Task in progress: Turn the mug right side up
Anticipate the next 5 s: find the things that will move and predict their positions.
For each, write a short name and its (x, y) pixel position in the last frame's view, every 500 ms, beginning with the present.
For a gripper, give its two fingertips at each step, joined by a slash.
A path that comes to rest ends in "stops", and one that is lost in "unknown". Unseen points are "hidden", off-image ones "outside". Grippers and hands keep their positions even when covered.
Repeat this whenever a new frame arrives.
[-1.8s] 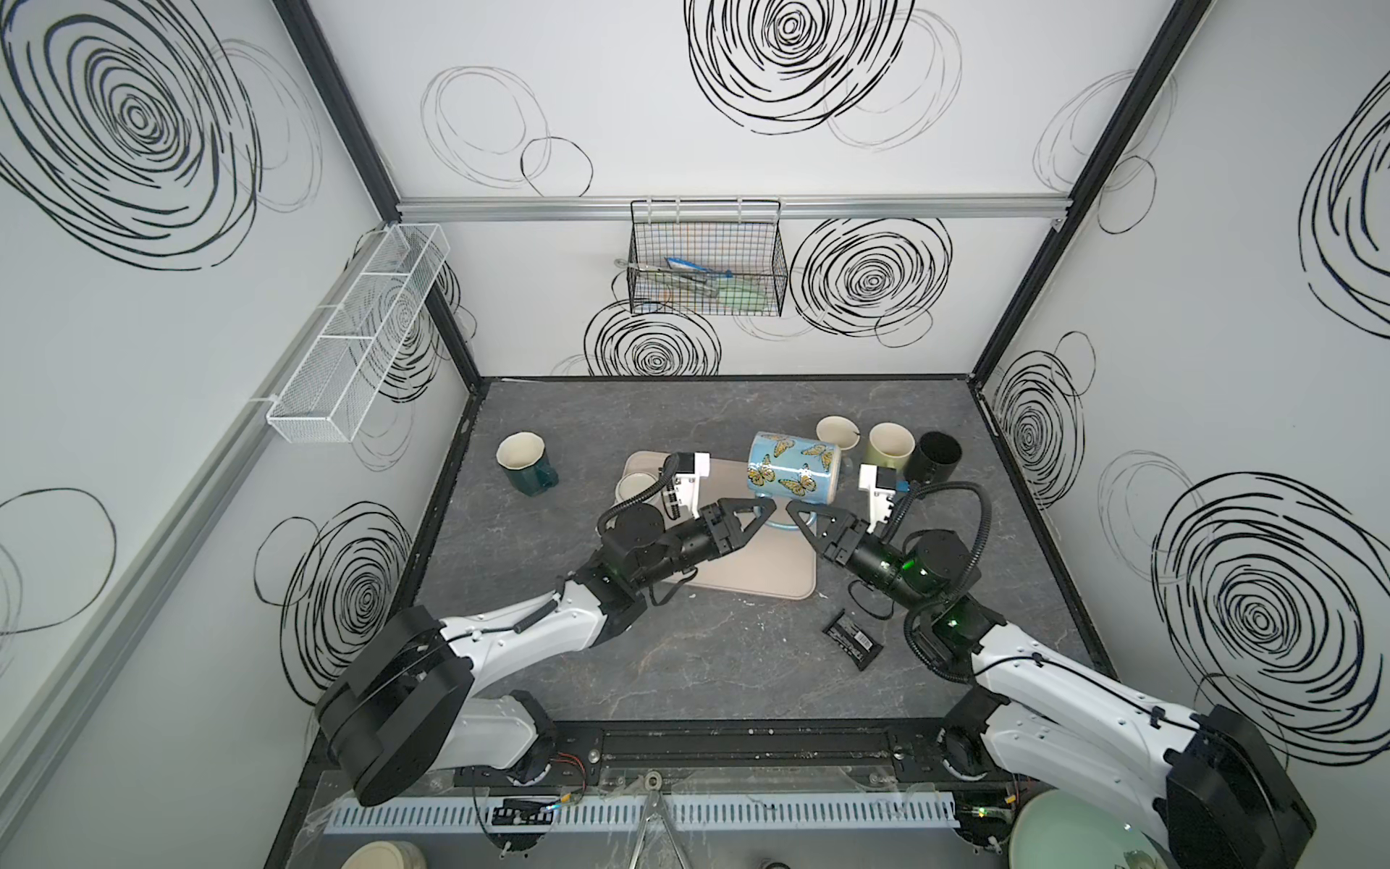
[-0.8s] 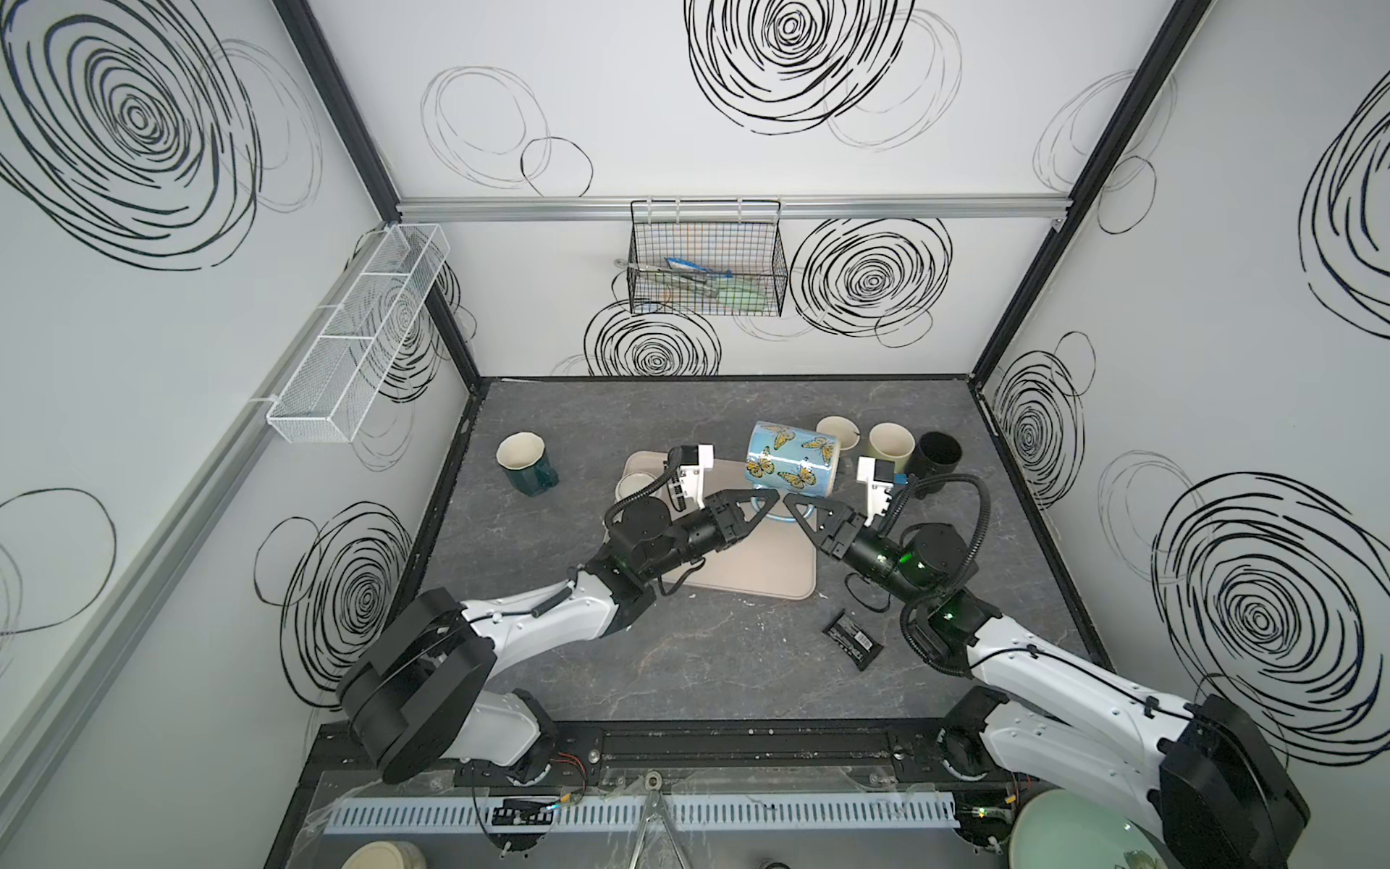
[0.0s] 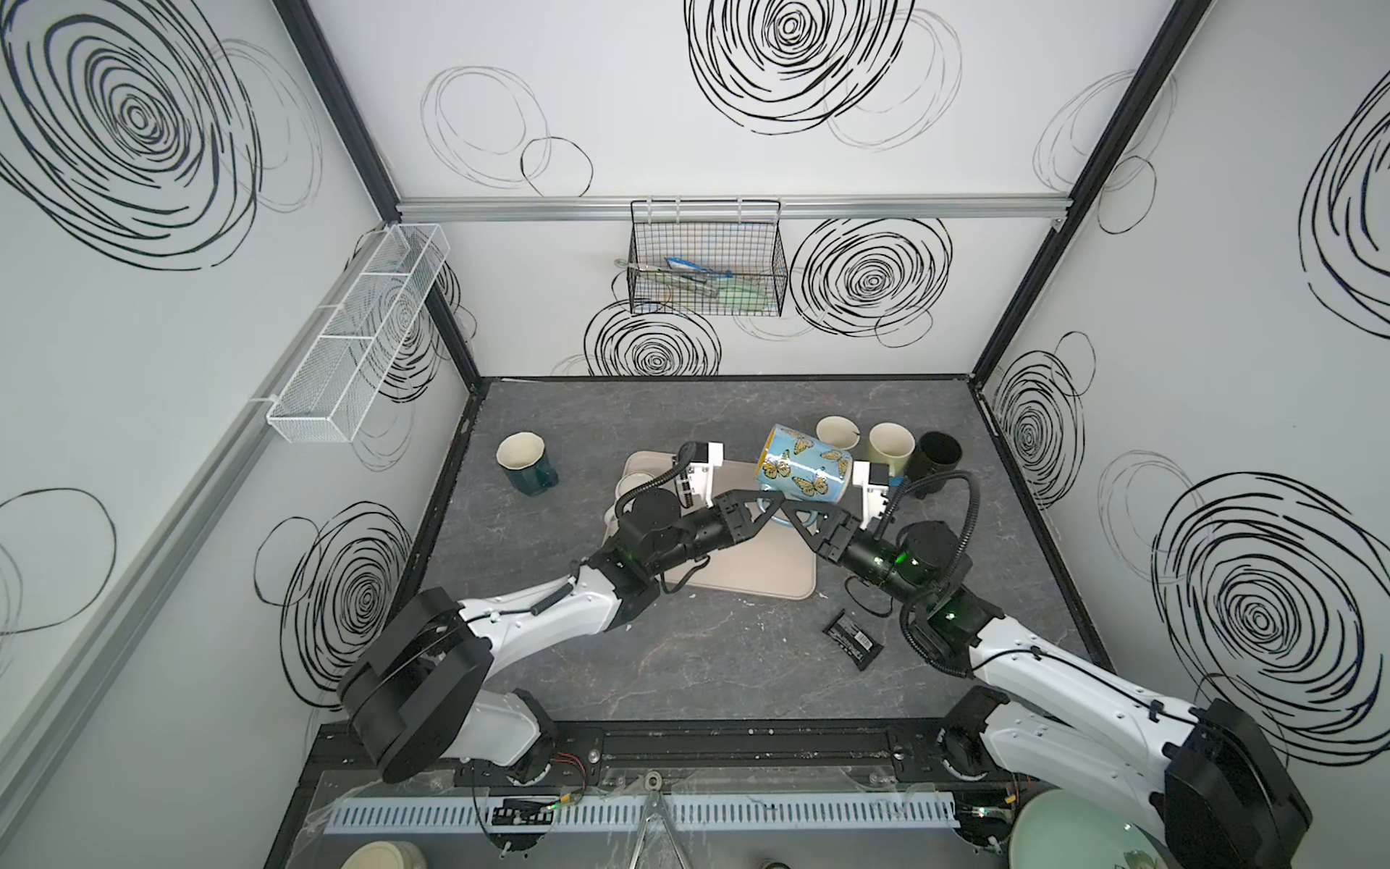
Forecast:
blue butterfly mug with yellow inside: (804, 467) (797, 469) (778, 471) (763, 476) (713, 458) (642, 428) (622, 426) (602, 424) (592, 428) (588, 435) (586, 439)
robot's left gripper: (780, 500)/(785, 498) (772, 499)/(779, 499) (759, 498)/(767, 498) (748, 499)/(757, 499) (694, 477)/(704, 477) (621, 440)/(632, 438) (592, 439)/(603, 437) (587, 437)/(598, 435) (590, 445)/(601, 444) (581, 452)/(598, 447) (566, 456)/(613, 439)
robot's right gripper: (782, 504)/(787, 508) (780, 507)/(788, 514) (781, 507)/(794, 516) (785, 509)/(804, 521) (786, 528)/(812, 535) (791, 537)/(818, 538) (794, 559)/(822, 561) (798, 566)/(827, 566) (799, 574)/(829, 575) stops

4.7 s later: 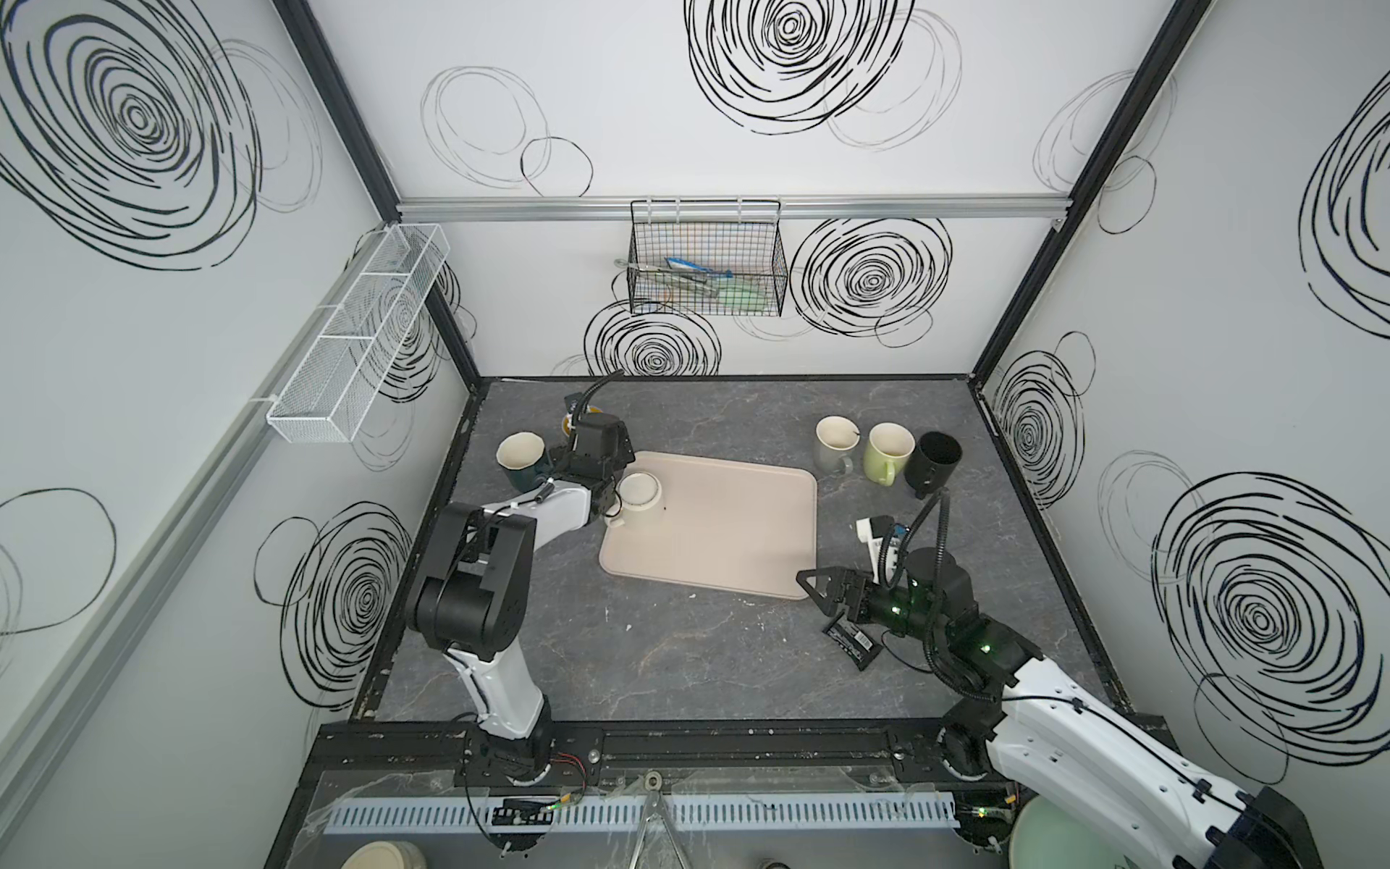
white mug with red inside: (639, 495) hidden hidden hidden hidden hidden hidden (684, 511) stops
robot's left gripper: (567, 448)/(614, 434) (581, 464)/(629, 449) (618, 482)/(668, 475) (628, 495)/(678, 491) (662, 505)/(712, 506) (700, 500)/(749, 501) (656, 506)/(707, 505) (604, 540)/(653, 532) (595, 556)/(642, 545) stops
robot's right gripper: (798, 576)/(830, 580) (809, 570)/(841, 577) (818, 571)/(851, 580) (820, 574)/(853, 582) (820, 573)/(852, 583) (826, 572)/(860, 583) (827, 560)/(869, 571) (749, 545)/(795, 548) (698, 544)/(737, 541) (672, 537)/(711, 532) (681, 532)/(719, 525)

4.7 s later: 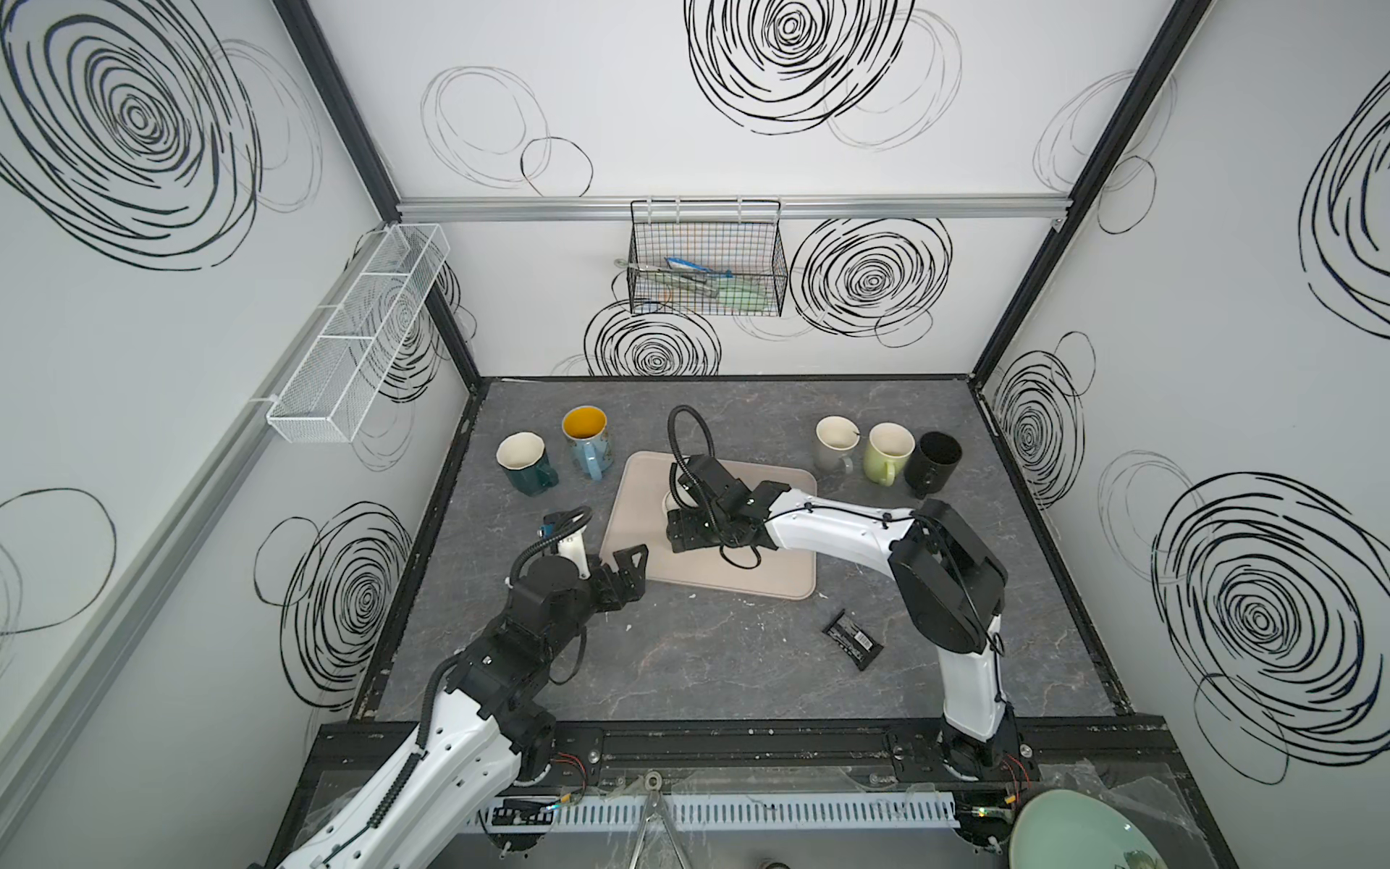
white mug with red inside: (684, 511) (690, 505) (693, 501) (693, 500) (695, 498) (704, 498) (736, 504) stops
robot's right gripper: (669, 532)/(708, 526) (691, 533)/(725, 527) (708, 534)/(736, 527) (706, 527)/(730, 520) (711, 526)/(726, 521) (722, 525)/(732, 521) (751, 544)/(764, 541) stops

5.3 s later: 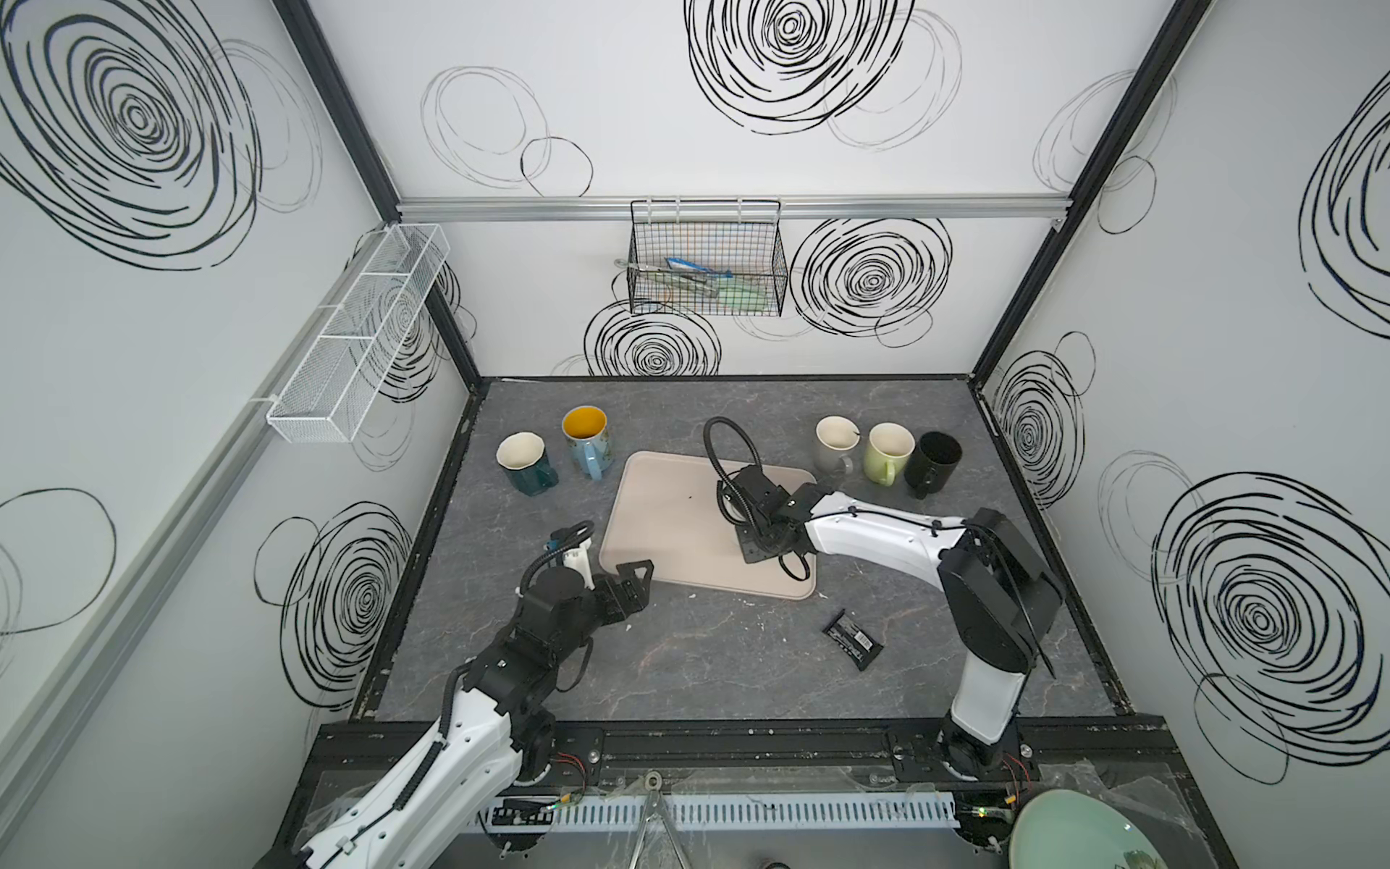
robot's left gripper: (610, 578)/(650, 564) (611, 579)/(651, 565) (613, 580)/(653, 567) (615, 581)/(655, 568) (620, 575)/(658, 564) (627, 569)/(663, 558) (643, 573)/(678, 563) (666, 558)/(702, 550) (695, 554)/(731, 550) (711, 536)/(747, 534) (728, 532)/(751, 531)

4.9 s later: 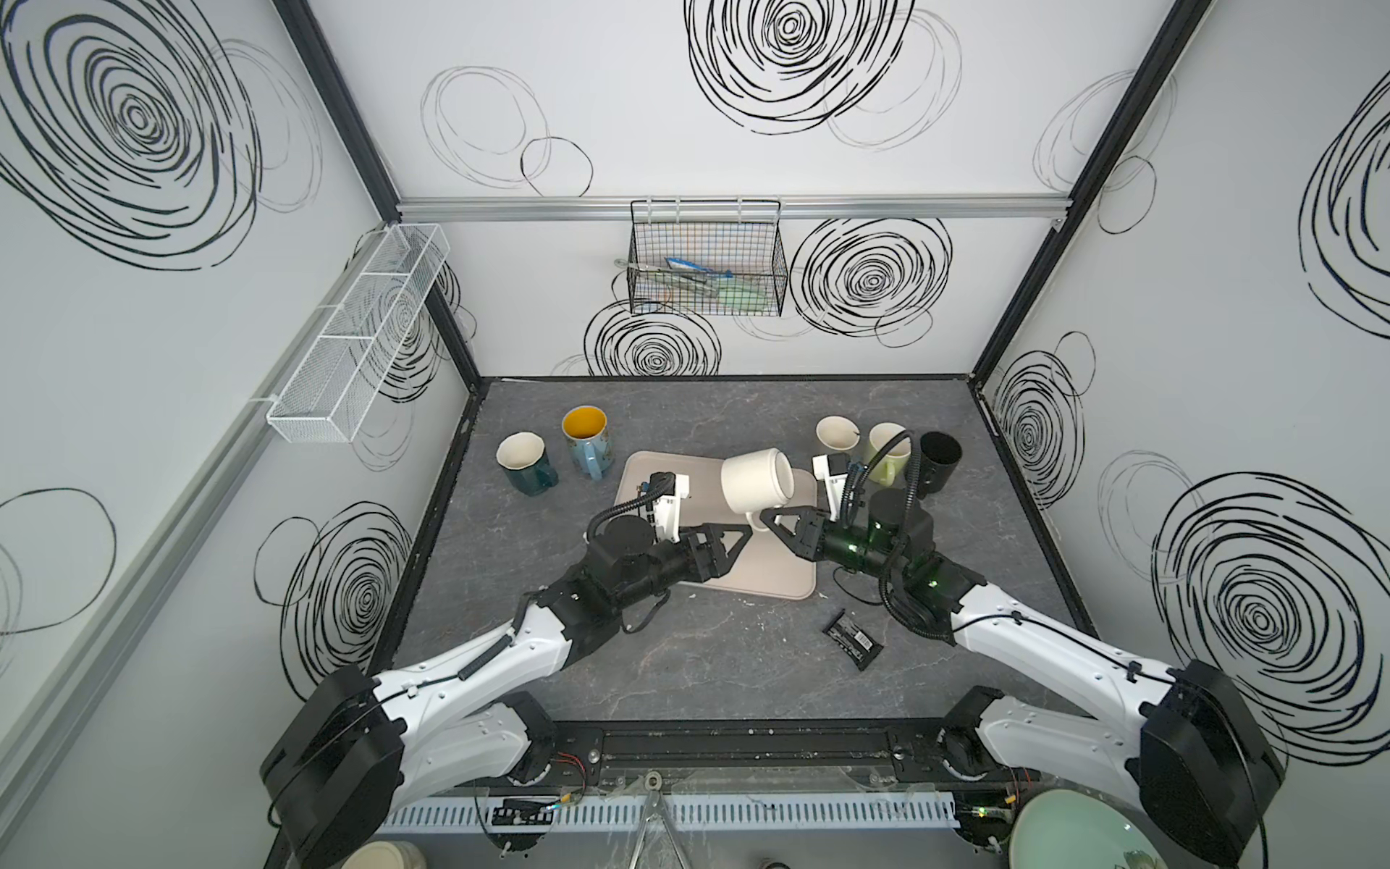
white mug with red inside: (756, 482) (756, 482) (758, 478) (762, 471) (756, 471) (758, 461) (756, 463) (756, 462) (739, 459) (636, 440) (636, 420)
robot's left gripper: (723, 532)/(751, 531) (739, 530)/(756, 529) (750, 521)/(762, 521) (754, 514)/(762, 513) (752, 510)/(760, 508) (754, 500)/(758, 498) (749, 502)/(754, 500) (740, 500)/(748, 500) (725, 492)/(733, 491) (617, 477)/(626, 474) (620, 450)/(629, 449)
robot's right gripper: (763, 513)/(767, 514) (762, 514)/(765, 515) (762, 510)/(764, 512) (763, 506)/(764, 508) (756, 507)/(757, 509) (757, 499)/(758, 500) (755, 501)/(757, 502) (754, 503)/(767, 511) (775, 496)/(793, 504) (798, 505)/(824, 508) (808, 512)/(837, 516)

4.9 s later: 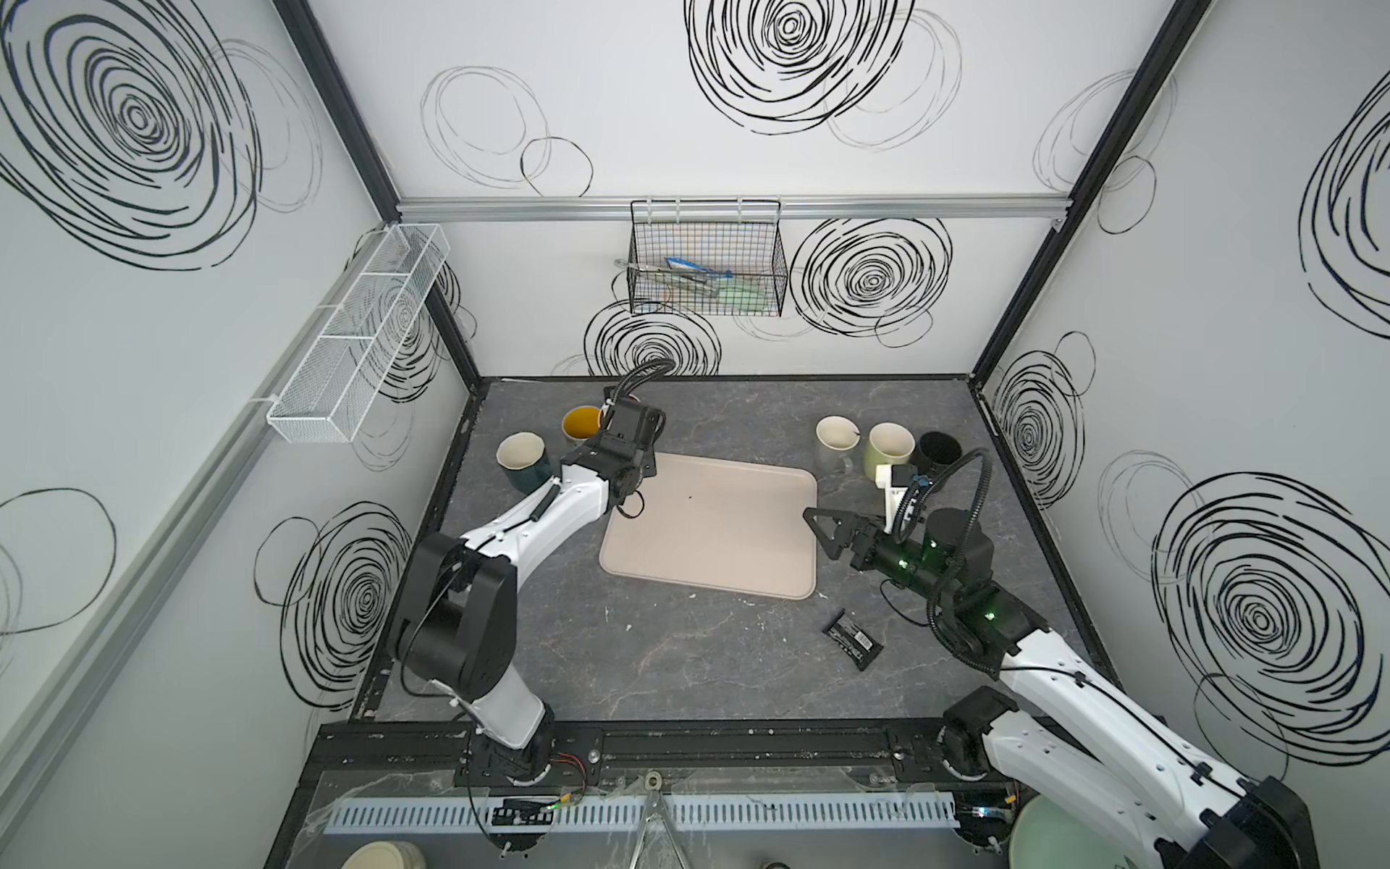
robot's left gripper: (618, 450)/(627, 449) (634, 434)/(642, 434) (639, 437)/(647, 438) (636, 439)/(644, 439) (620, 432)/(664, 435) (615, 442)/(660, 445) (605, 465)/(655, 465) (550, 486)/(605, 480) (516, 502)/(571, 490) (520, 498)/(575, 487) (528, 495)/(582, 487)
robot's right gripper: (805, 512)/(834, 515) (821, 522)/(849, 527) (821, 525)/(850, 530) (821, 533)/(851, 540) (822, 535)/(852, 544) (842, 512)/(881, 518) (849, 511)/(889, 521) (901, 502)/(950, 523) (966, 499)/(1020, 536) (974, 518)/(1027, 557) (939, 486)/(994, 512)

